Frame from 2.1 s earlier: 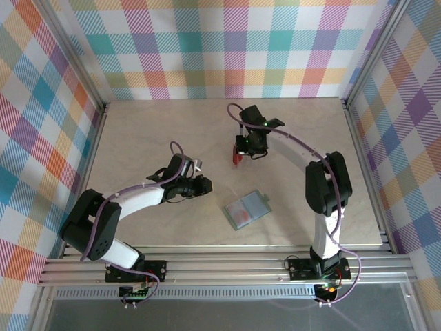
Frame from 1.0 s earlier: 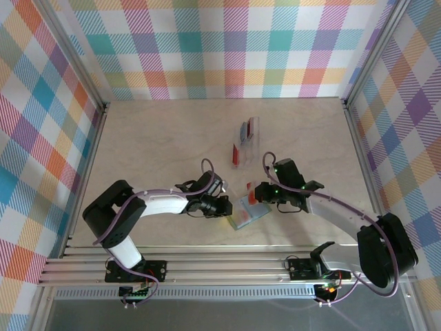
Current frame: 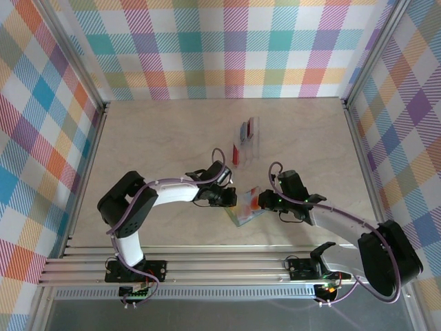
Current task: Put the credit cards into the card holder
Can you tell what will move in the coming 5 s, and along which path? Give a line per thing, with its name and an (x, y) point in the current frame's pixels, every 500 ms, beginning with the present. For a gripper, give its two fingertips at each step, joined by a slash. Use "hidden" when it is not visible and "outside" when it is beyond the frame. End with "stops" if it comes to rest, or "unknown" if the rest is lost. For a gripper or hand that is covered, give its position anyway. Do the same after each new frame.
white card with red circles: (256, 200) (253, 200) (249, 201) (245, 204) (242, 207) (238, 209) (238, 209) (242, 212) (237, 212) stops
robot's left gripper: (233, 203)/(234, 203) (227, 211)/(229, 210) (224, 213)/(225, 213) (222, 215)/(223, 215) (222, 214)/(223, 214) (224, 206)/(225, 206) stops
robot's right gripper: (258, 201)/(258, 201) (256, 203)/(256, 203) (251, 201)/(251, 201) (248, 204)/(248, 204) (246, 209)/(246, 209) (243, 209)/(243, 209) (243, 208)/(244, 208) (246, 213)/(246, 213) (241, 212)/(241, 212) stops

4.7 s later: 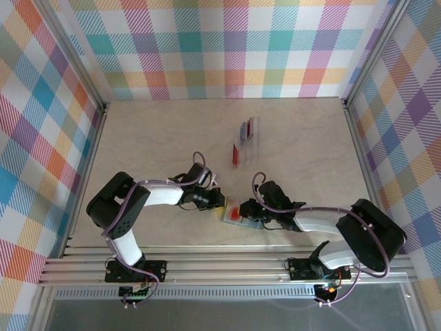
robot's right gripper: (239, 211)/(239, 211) (238, 212)/(238, 212) (236, 212)/(236, 212) (235, 212)/(236, 212) (233, 214)/(242, 216) (230, 216)/(243, 218) (227, 217)/(241, 217) (224, 222)/(240, 219) (226, 223)/(242, 218) (236, 212)/(254, 208) (259, 221)/(272, 220)

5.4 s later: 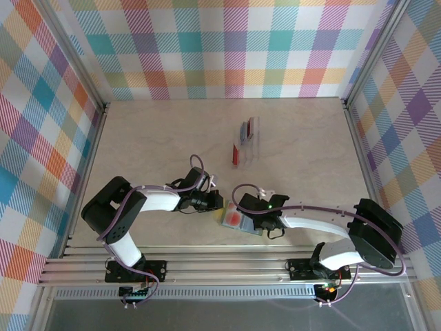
green card holder: (245, 218) (240, 215) (235, 212) (231, 210) (231, 210) (230, 210) (229, 209) (228, 208) (265, 191) (257, 204) (251, 206)
robot's left gripper: (222, 206)/(223, 205) (223, 206)/(224, 206) (202, 214)/(204, 214) (192, 207)/(196, 206) (212, 193)/(215, 193) (224, 204)/(227, 204) (215, 212)/(218, 212) (214, 211)/(216, 211) (201, 209)/(206, 208) (198, 208)/(204, 207) (195, 208)/(203, 206)
robot's right gripper: (267, 219)/(267, 219) (236, 203)/(236, 203) (211, 204)/(216, 203) (200, 205)/(213, 203) (224, 193)/(238, 193) (236, 201)/(252, 203) (231, 207)/(245, 209) (224, 211)/(227, 211) (259, 192)/(261, 192) (259, 203)/(263, 202) (234, 201)/(250, 197)

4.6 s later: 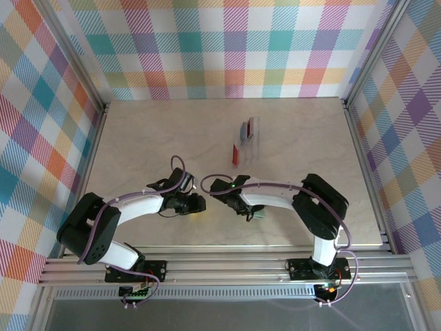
green card holder: (255, 206) (251, 206) (246, 206) stops
robot's left gripper: (197, 208)/(203, 207) (197, 207)/(206, 204) (224, 197)/(234, 197) (227, 204)/(237, 205) stops
robot's right gripper: (250, 205)/(258, 203) (241, 196)/(256, 193) (261, 202)/(270, 202) (262, 201)/(267, 201) (262, 200)/(262, 200) (256, 201)/(257, 201) (251, 203)/(251, 203) (247, 201)/(247, 201) stops

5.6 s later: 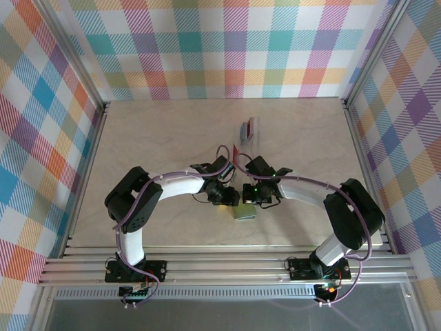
robot's left gripper: (229, 204)/(237, 205) (229, 204)/(236, 205) (229, 204)/(237, 205) (229, 204)/(238, 205) (230, 204)/(238, 204) (229, 204)/(238, 203) (208, 188)/(228, 188) (134, 165)/(161, 155) (119, 179)/(144, 171) (136, 171)/(160, 168) (136, 168)/(160, 164)
robot's right gripper: (246, 202)/(246, 202) (246, 202)/(246, 202) (247, 204)/(247, 204) (248, 210)/(248, 210) (246, 206)/(246, 206) (242, 204)/(249, 204) (238, 188)/(256, 185) (273, 158)/(299, 162) (303, 164)/(329, 169) (300, 164)/(325, 168) (293, 161)/(317, 162)

